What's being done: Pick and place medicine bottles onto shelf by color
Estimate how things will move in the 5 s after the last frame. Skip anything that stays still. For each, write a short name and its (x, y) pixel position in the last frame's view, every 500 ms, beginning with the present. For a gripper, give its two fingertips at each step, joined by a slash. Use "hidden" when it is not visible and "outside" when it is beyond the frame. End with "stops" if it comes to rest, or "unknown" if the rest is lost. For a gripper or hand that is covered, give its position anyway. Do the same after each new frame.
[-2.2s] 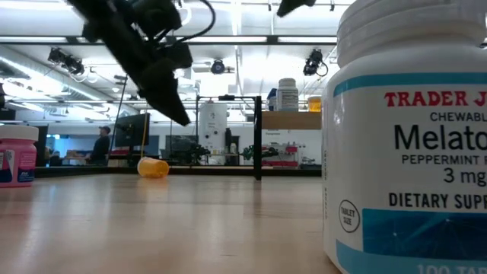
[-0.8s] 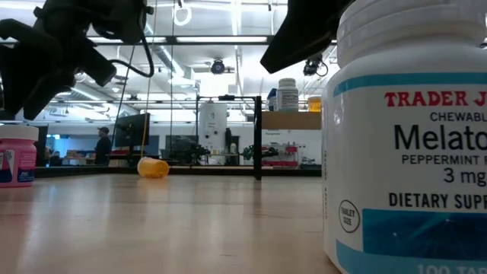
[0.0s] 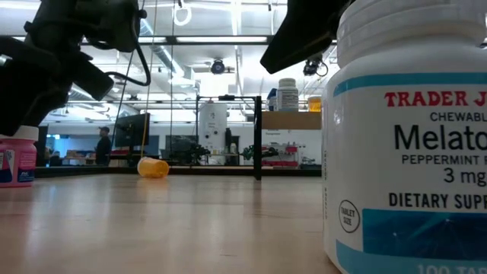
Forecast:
pink bottle with white cap: (15, 156) (15, 156) (39, 153) (66, 148) (149, 141) (247, 128) (298, 157) hidden hidden hidden hidden
robot's left gripper: (20, 140)/(6, 136) (20, 140)/(10, 137) (17, 140)/(7, 137) (73, 136)/(65, 129) (153, 129)/(145, 123) (244, 119)/(240, 112) (286, 132)/(284, 127) (276, 134)/(273, 129) (258, 129)/(254, 121) (257, 110)/(257, 102) (272, 110)/(274, 99)
robot's right gripper: (264, 61)/(270, 68) (264, 61)/(270, 68) (264, 61)/(270, 68) (269, 66)/(275, 72) (334, 59)/(336, 68) outside/(391, 24) outside/(438, 15) outside/(440, 10) outside/(481, 111) (442, 130)/(426, 129) (399, 159)/(387, 149)

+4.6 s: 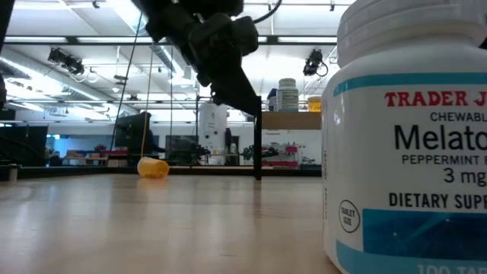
robot's left gripper: (258, 114)/(258, 105) (276, 108)/(278, 96) (292, 78)/(295, 64) (292, 79)/(295, 65) (292, 80)/(294, 66) (289, 84)/(292, 71) (288, 88)/(290, 75) (283, 96)/(285, 84) (269, 116)/(270, 107) (249, 137)/(249, 130) (249, 137)/(249, 130)
robot's right gripper: (430, 141)/(415, 136) (398, 160)/(385, 151) (410, 175)/(391, 165) (399, 177)/(384, 167) (393, 174)/(380, 169) (396, 169)/(385, 165) (406, 87)/(391, 88) outside/(477, 86) outside (481, 126)/(473, 131) (470, 132)/(461, 139)

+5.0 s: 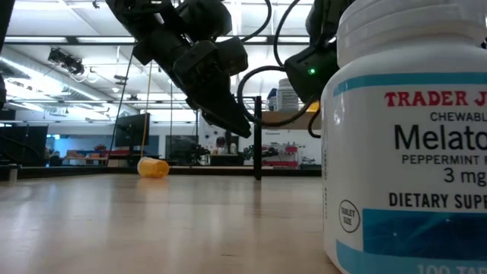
pink bottle with white cap: hidden hidden hidden hidden hidden hidden hidden (338, 77) (329, 84) (325, 93) (326, 96)
robot's left gripper: (249, 137)/(249, 130) (250, 137)/(249, 130) (242, 143)/(241, 137) (242, 142)/(241, 137) (242, 142)/(241, 137) (242, 142)/(241, 137) (242, 143)/(241, 137) (242, 143)/(241, 137) (241, 144)/(239, 138) (236, 147)/(234, 142) (235, 148)/(232, 142)
robot's right gripper: (470, 132)/(461, 139) (455, 120)/(443, 131) (405, 84)/(400, 92) (443, 105)/(441, 114) (458, 131)/(453, 133) (457, 144)/(452, 145) (451, 140)/(448, 141) (354, 54)/(360, 61) (327, 68)/(334, 73) (321, 79)/(328, 82) (324, 83)/(330, 86)

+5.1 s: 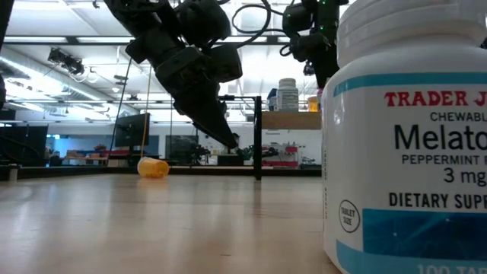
robot's left gripper: (235, 148)/(232, 142) (235, 148)/(232, 142) (234, 148)/(232, 142) (228, 154)/(225, 151) (226, 156)/(223, 153) (234, 128)/(225, 117) (222, 126)/(210, 113) (222, 130)/(210, 121) (217, 135)/(204, 127) (215, 136)/(202, 127) (209, 139)/(195, 131)
robot's right gripper: (324, 83)/(330, 86) (322, 83)/(329, 87) (317, 71)/(327, 77) (311, 30)/(322, 43) outside outside/(359, 25) outside outside/(394, 25) outside/(343, 65) (476, 5)/(363, 96) (438, 68)/(387, 98)

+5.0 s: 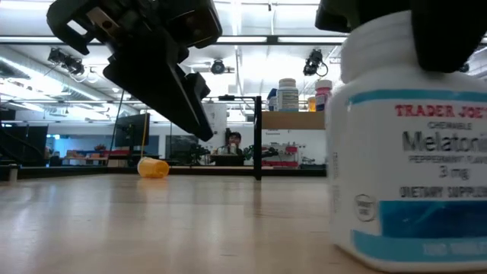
white melatonin bottle: (415, 145) (368, 72) (338, 23) (379, 72) (371, 87) (361, 92) (362, 97) stops
robot's left gripper: (209, 139)/(195, 131) (185, 148)/(165, 141) (171, 151)/(148, 146) (170, 150)/(147, 146) (184, 139)/(164, 134) (183, 140)/(163, 134) (178, 141)/(157, 135) (177, 140)/(154, 135) (187, 139)/(169, 135) (199, 130)/(191, 129) (210, 104)/(203, 101)
robot's right gripper: (438, 68)/(387, 98) outside/(352, 13) (335, 9)/(343, 19) (377, 56)/(388, 59) (369, 73)/(379, 74) (358, 77)/(368, 80) (358, 86)/(370, 88) (354, 80)/(370, 83) (353, 36)/(368, 43) (350, 38)/(361, 53) (332, 62)/(343, 81)

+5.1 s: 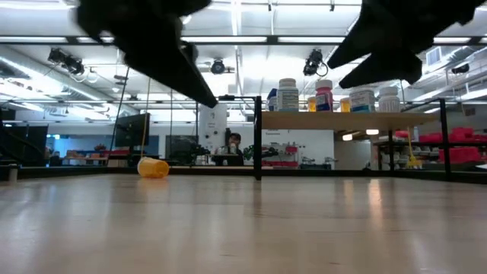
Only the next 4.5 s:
orange pill bottle: (153, 167) (153, 167) (153, 167) (153, 167) (153, 167) (151, 168) (146, 168) (142, 168) (140, 168) (138, 168)
robot's left gripper: (217, 105)/(212, 102) (202, 101)/(202, 97) (156, 117)/(168, 114) (149, 130)/(171, 123) (146, 156)/(171, 153) (143, 155)/(169, 154) (136, 162)/(162, 163) (122, 163)/(148, 167) (142, 144)/(164, 145) (138, 154)/(161, 155)
robot's right gripper: (330, 64)/(342, 83) (323, 78)/(336, 88) (305, 80)/(317, 82) (286, 55)/(290, 64) (314, 50)/(298, 67) (366, 45)/(326, 70) (395, 33)/(343, 65) (395, 32)/(343, 64) stops

